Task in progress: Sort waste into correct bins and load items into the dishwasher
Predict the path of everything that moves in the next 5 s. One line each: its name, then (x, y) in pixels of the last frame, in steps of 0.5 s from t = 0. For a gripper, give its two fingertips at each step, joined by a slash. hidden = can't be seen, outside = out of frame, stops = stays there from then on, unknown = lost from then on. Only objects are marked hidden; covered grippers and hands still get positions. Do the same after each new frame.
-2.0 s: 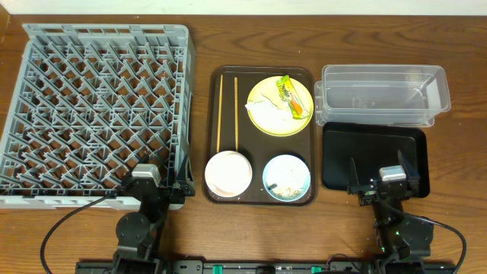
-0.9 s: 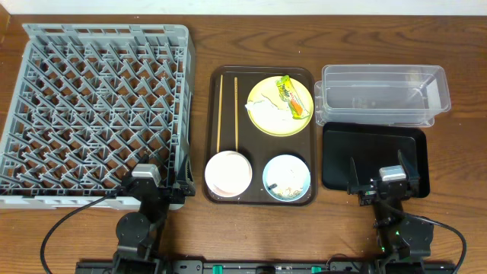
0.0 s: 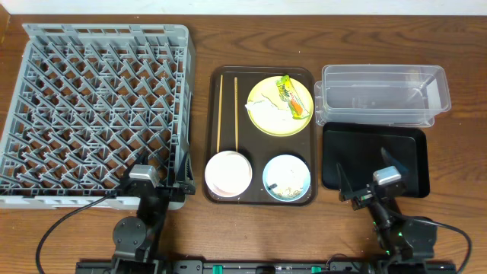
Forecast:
crumpled white napkin: (269, 113) (269, 113) (269, 113) (269, 113) (269, 113) (269, 113) (269, 113) (296, 79) (342, 96) hidden (341, 97)
robot's left gripper: (141, 151)/(181, 151) (139, 128)/(182, 130) (145, 129)/(187, 132) (151, 128)/(192, 133) (151, 128)/(194, 128) (156, 132)/(198, 133) stops
robot's right gripper: (339, 163)/(381, 150) (340, 140)/(382, 123) (335, 138)/(375, 118) (326, 145)/(361, 123) (303, 137)/(333, 126) (263, 121)/(295, 108) (264, 113)/(276, 109) (289, 91)/(289, 91) (342, 87)/(360, 87) (281, 91)/(298, 85) (291, 100)/(291, 100)

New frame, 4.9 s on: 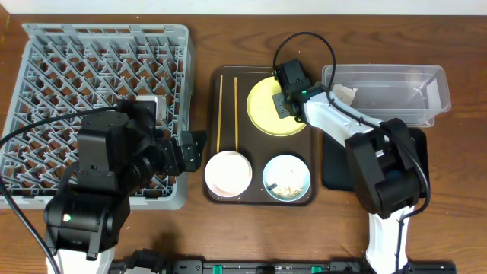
green and orange snack wrapper: hidden (339, 75) (365, 101) stops
light blue bowl: (286, 178) (286, 178) (286, 178) (286, 178) (289, 178) (300, 166) (305, 135) (339, 137) (361, 138) (363, 136) (357, 138)
rice and food scraps: (287, 185) (287, 185) (287, 185) (287, 185) (290, 185) (301, 173) (307, 143) (346, 155) (370, 164) stops
robot's right gripper: (291, 99)/(291, 99) (339, 77)/(339, 77) (345, 84)/(363, 89) (269, 164)/(280, 159) (265, 185)/(272, 181) (280, 174)/(280, 174) (286, 136)/(286, 136) (337, 134)/(337, 134) (364, 132)/(364, 132) (365, 131)/(365, 131) (360, 132)/(360, 132)

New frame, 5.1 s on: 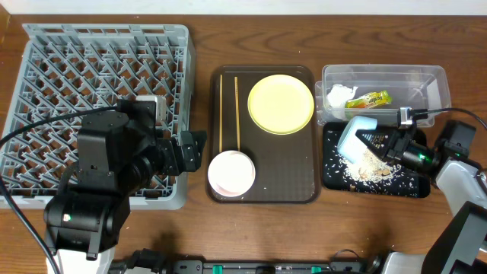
light blue bowl: (356, 139) (354, 135) (348, 131) (308, 147) (298, 150) (295, 151) stops
white cup: (232, 173) (232, 173) (232, 173) (232, 173) (232, 173) (232, 173) (232, 173) (232, 173) (246, 150) (256, 131) (251, 134)
robot's left gripper: (156, 132)/(199, 132) (156, 132)/(199, 132) (156, 132)/(199, 132) (156, 132)/(199, 132) (156, 132)/(199, 132) (156, 132)/(199, 132) (156, 132)/(199, 133) (157, 135)/(198, 135) (192, 110)/(219, 115) (237, 129)/(243, 141) (240, 130)/(244, 138)
robot's right gripper: (358, 132)/(358, 132) (354, 130)/(354, 130) (352, 123)/(352, 123) (286, 144)/(286, 144) (281, 160)/(281, 160) (262, 155)/(279, 148) (242, 170)/(253, 165) (251, 168)/(251, 168) (276, 111)/(276, 111) (262, 119)/(262, 119) (257, 121)/(257, 121)

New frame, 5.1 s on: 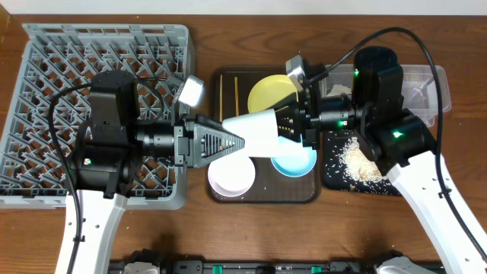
white cup: (250, 135) (202, 127) (122, 135) hidden (91, 179) hidden hidden hidden hidden hidden hidden
robot's left gripper: (239, 129)/(244, 137) (184, 130)/(203, 127) (71, 171)/(92, 150) (63, 183)/(79, 162) (59, 185)/(78, 150) (115, 147)/(150, 133) (140, 151)/(184, 151) stops
robot's right gripper: (257, 122)/(257, 118) (286, 110)/(293, 101) (277, 139)/(296, 132) (270, 147)/(290, 137) (272, 150)/(292, 141) (271, 126)/(291, 119) (271, 131)/(291, 126) (247, 148)/(272, 140) (298, 134)/(330, 105) (345, 150)/(390, 131) (340, 165)/(382, 151)

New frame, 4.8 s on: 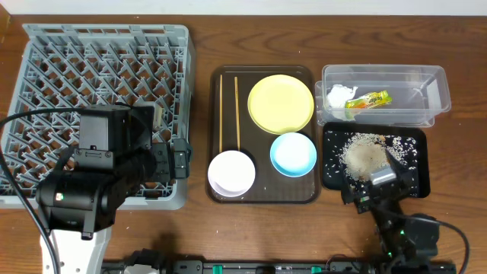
wooden chopstick: (221, 114) (221, 114) (221, 114) (221, 114) (221, 114) (221, 114) (216, 114) (200, 117) (180, 120) (172, 121) (172, 121)
robot's left gripper: (140, 151)/(184, 151) (140, 151)/(184, 151) (140, 151)/(184, 150) (173, 119)/(208, 120) (204, 109)/(227, 112) (212, 122)/(222, 124) (212, 126)/(213, 127) (166, 100)/(168, 100) (165, 112)/(179, 112) (224, 114)/(237, 116) (230, 123)/(232, 123)

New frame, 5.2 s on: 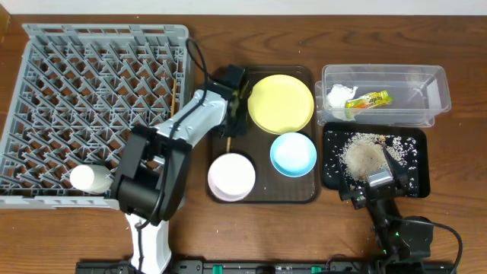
light blue bowl: (293, 155) (293, 155) (293, 155) (293, 155) (293, 155) (291, 157) (237, 124) (183, 92) (140, 66) (141, 69) (142, 71)
wooden chopstick: (231, 116) (187, 103) (169, 121) stops
robot's left gripper: (225, 129)/(226, 129) (174, 102)/(176, 102) (157, 120)/(171, 121) (215, 119)/(230, 121) (261, 140)/(275, 144) (272, 158)/(273, 158) (197, 114)/(199, 114) (116, 73)/(118, 72) (123, 67)/(124, 67) (117, 69)/(118, 69) (129, 74)/(130, 75)

